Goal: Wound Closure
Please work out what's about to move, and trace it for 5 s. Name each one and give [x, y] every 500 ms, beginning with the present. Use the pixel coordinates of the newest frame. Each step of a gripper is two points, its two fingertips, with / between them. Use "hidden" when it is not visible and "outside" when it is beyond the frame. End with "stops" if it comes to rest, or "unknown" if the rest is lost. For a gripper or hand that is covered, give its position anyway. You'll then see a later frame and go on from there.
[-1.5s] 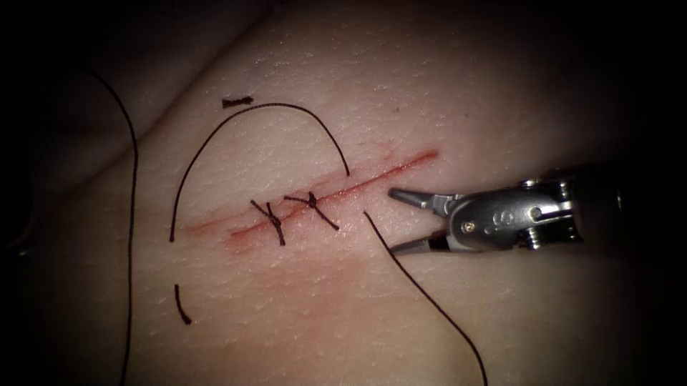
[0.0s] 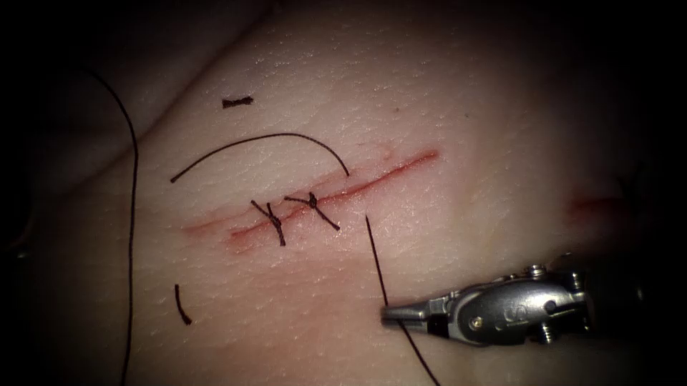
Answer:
black suture thread: [247, 221] [245, 224] [243, 227] [242, 231] [242, 231] [240, 227] [240, 227] [240, 230] [238, 230] [233, 229] [226, 228]
curved suture needle: hidden hidden hidden [42, 172] [62, 150] [91, 145] [92, 149] [93, 149] [95, 152] [98, 161] [104, 187]
left gripper: [24, 242]/[28, 254] [31, 237]/[35, 249] [38, 232]/[43, 243] [45, 227]/[50, 238] [70, 207]/[77, 217] [99, 189]/[110, 202] [99, 193]/[111, 207] [100, 191]/[111, 205] [102, 191]/[112, 204] [102, 199]/[112, 211] [91, 242]/[96, 249]
right gripper: [382, 312]/[382, 321] [404, 307]/[405, 334] [426, 302]/[429, 347] [448, 297]/[452, 360] [422, 152]/[416, 221] [343, 115]/[324, 164] [312, 99]/[295, 139] [325, 111]/[318, 129] [328, 102]/[318, 129] [334, 85]/[315, 136] [373, 91]/[357, 147]

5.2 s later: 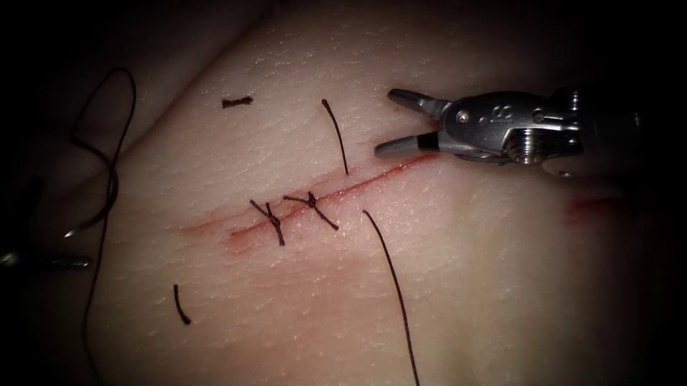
left gripper: [87, 259]/[90, 264] [143, 254]/[169, 299] [242, 261]/[269, 315] [363, 286]/[368, 316] [408, 306]/[405, 342] [427, 323]/[418, 367] [444, 342]/[432, 383] [438, 341]/[431, 365] [423, 324]/[418, 339] [411, 307]/[408, 318] [405, 291]/[402, 302]
right gripper: [389, 93]/[375, 151] [412, 103]/[399, 162] [440, 117]/[429, 178] [465, 134]/[454, 196] [468, 140]/[458, 203] [466, 143]/[456, 205] [464, 144]/[454, 207] [445, 150]/[440, 215] [416, 164]/[419, 229] [383, 180]/[393, 246] [343, 202]/[358, 265]

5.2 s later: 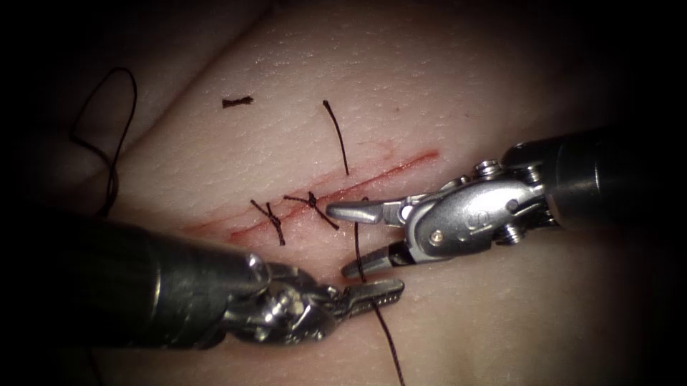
black suture thread: [220, 225] [220, 225] [230, 224] [242, 220] [251, 216] [251, 216] [251, 216] [250, 216] [232, 215] [203, 212] [199, 208]
left gripper: [403, 284]/[399, 296] [403, 264]/[390, 306] [406, 264]/[400, 321] [427, 272]/[424, 316] [456, 276]/[453, 315] [494, 299]/[488, 336] [508, 324]/[501, 359] [516, 344]/[512, 363] [435, 357]/[435, 366] [301, 366]/[302, 376] [267, 353]/[269, 363]
right gripper: [327, 210]/[343, 272] [330, 227]/[332, 237] [337, 182]/[340, 193] [336, 139]/[338, 150] [325, 113]/[327, 123] [319, 108]/[320, 118] [320, 105]/[322, 116] [321, 106]/[323, 116] [339, 137]/[340, 146] [367, 187]/[369, 196] [363, 180]/[365, 189]

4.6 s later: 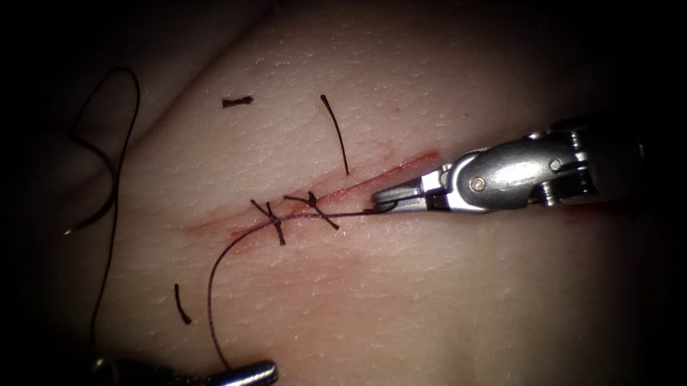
black suture thread: [198, 211] [200, 207] [202, 203] [204, 198] [210, 202] [217, 206] [223, 210] [216, 202] [220, 206] stops
left gripper: [274, 368]/[276, 377] [265, 349]/[267, 359] [256, 330]/[258, 340] [247, 311]/[249, 322] [297, 292]/[298, 303] [346, 274]/[348, 284] [396, 255]/[397, 266] [350, 247]/[351, 258] [390, 246]/[391, 257] [401, 257]/[403, 270] [369, 261]/[369, 274]
right gripper: [372, 197]/[375, 206] [360, 175]/[362, 184] [348, 154]/[350, 163] [336, 132]/[338, 142] [307, 141]/[309, 151] [277, 150]/[279, 161] [248, 160]/[250, 170] [286, 164]/[288, 176] [275, 164]/[277, 176] [245, 133]/[248, 182] [254, 137]/[261, 197]

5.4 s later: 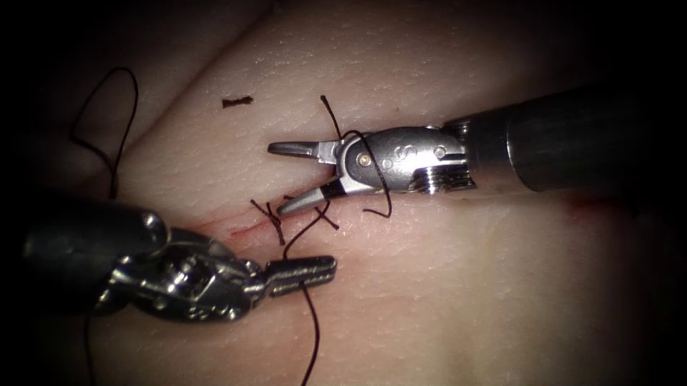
left gripper: [335, 262]/[334, 274] [315, 194]/[313, 208] [332, 118]/[331, 133] [355, 107]/[354, 122] [338, 111]/[337, 124] [327, 130]/[326, 142] [327, 171]/[326, 181] [330, 197]/[331, 207] [340, 202]/[342, 212] [344, 194]/[346, 205] [347, 188]/[349, 199]
right gripper: [268, 148]/[279, 211] [284, 179]/[297, 240] [281, 203]/[302, 264] [279, 218]/[305, 272] [284, 224]/[306, 271] [286, 202]/[317, 264] [302, 177]/[330, 239] [317, 151]/[333, 210] [328, 125]/[323, 176] [326, 118]/[314, 165] [321, 114]/[306, 149]

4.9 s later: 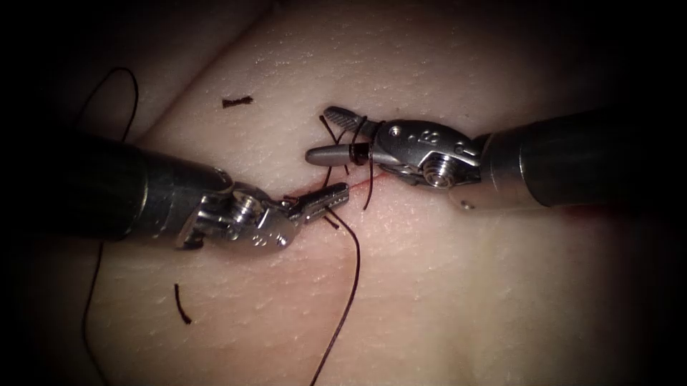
black suture thread: [223, 208] [223, 209] [212, 211] [195, 198] [213, 170] [230, 142] [243, 121] [246, 119] [216, 146] [200, 168] [196, 182]
left gripper: [347, 188]/[349, 198] [334, 184]/[335, 195] [267, 133]/[269, 145] [214, 17]/[216, 29] outside outside outside outside outside outside [229, 92]/[229, 109]
right gripper: [324, 112]/[306, 157] [319, 127]/[316, 134] [355, 155]/[353, 163] [368, 182]/[366, 191] [367, 201]/[365, 210] [366, 221]/[364, 229] [369, 228]/[367, 237] [370, 233]/[368, 241] [384, 217]/[372, 264] [370, 183]/[358, 239] [322, 162]/[315, 208]

